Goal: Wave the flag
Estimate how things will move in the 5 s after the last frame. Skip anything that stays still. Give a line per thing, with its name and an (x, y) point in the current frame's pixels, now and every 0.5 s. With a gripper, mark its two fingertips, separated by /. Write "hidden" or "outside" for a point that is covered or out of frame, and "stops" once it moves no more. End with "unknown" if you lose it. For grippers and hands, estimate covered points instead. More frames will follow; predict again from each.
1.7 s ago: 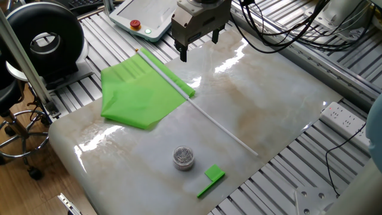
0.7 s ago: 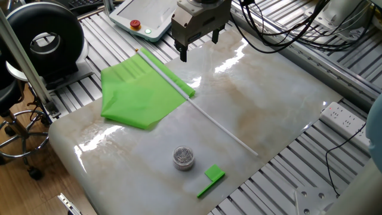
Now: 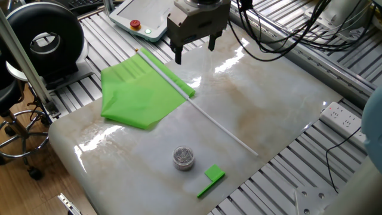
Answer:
gripper: (193, 56)/(195, 55) (195, 56)/(197, 55) (199, 52)/(202, 51) (184, 51)/(187, 50) (183, 52)/(185, 51) (187, 52)/(190, 51) (194, 52)/(196, 51) (198, 52)/(200, 51) stops

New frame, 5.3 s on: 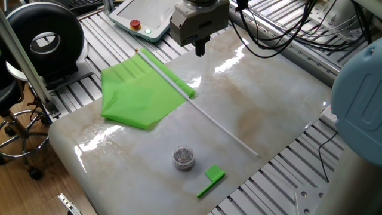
gripper: (200, 54)/(202, 53) (198, 57)/(200, 56) (192, 64)/(198, 61) (187, 73)/(193, 71) (185, 80)/(190, 78) (185, 85)/(190, 82) (185, 87)/(191, 84) (187, 88)/(192, 85) (189, 89)/(195, 86) (190, 91)/(195, 88) (191, 94)/(196, 91)

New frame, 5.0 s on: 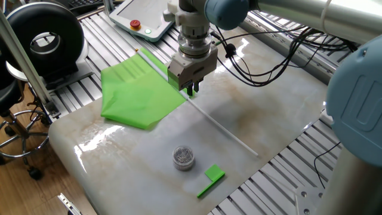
gripper: (191, 94)/(196, 91) (190, 98)/(195, 95) (191, 101)/(196, 98) (190, 105)/(201, 99) (190, 107)/(201, 101) (192, 108)/(197, 105) (193, 108)/(198, 105) (194, 108)/(199, 105) (196, 107)/(198, 106) stops

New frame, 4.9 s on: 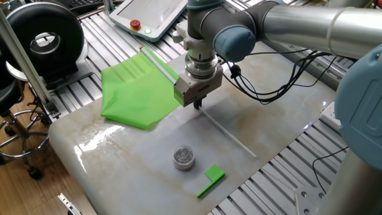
green flag with white pole: (152, 93) (153, 93) (154, 91) (156, 87) (156, 85) (156, 84) (155, 81) (155, 78) (155, 76) (158, 75) (161, 72)
gripper: (197, 107)/(199, 106) (197, 106)/(199, 105) (199, 101)/(201, 101) (201, 93)/(203, 92) (200, 87)/(202, 86) (199, 85)/(201, 85) (196, 83)/(198, 82) (194, 80)/(196, 79) (195, 80)/(197, 79) (199, 76)/(201, 75) (203, 68)/(205, 67)

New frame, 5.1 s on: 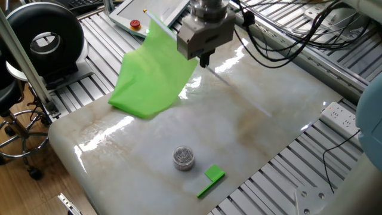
green flag with white pole: (162, 71) (164, 68) (164, 68) (164, 63) (164, 59) (164, 58) (166, 56) (169, 52) (171, 46) stops
gripper: (204, 66)/(206, 65) (206, 57)/(208, 56) (205, 55)/(207, 54) (203, 55)/(205, 54) (197, 51)/(199, 50) (196, 49)/(198, 49) (200, 47)/(202, 46) (204, 37)/(206, 36) (207, 26)/(209, 25) (204, 24)/(207, 23) (206, 22)/(209, 22)

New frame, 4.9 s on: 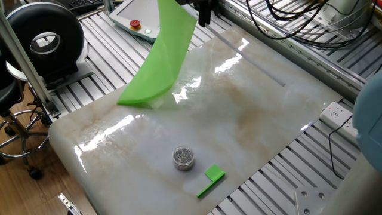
green flag with white pole: (171, 47) (174, 44) (177, 41) (182, 48) (186, 55) (189, 53) (186, 46) (180, 46) (185, 50) (187, 44) (182, 39)
gripper: (203, 23)/(206, 23) (215, 12)/(217, 11) (212, 15)/(214, 14) (202, 27)/(205, 27) (213, 25)/(215, 24) (213, 28)/(216, 28) (216, 23)/(218, 22) (212, 27)/(214, 26) (214, 29)/(216, 29) (221, 22)/(222, 20) (215, 24)/(217, 22)

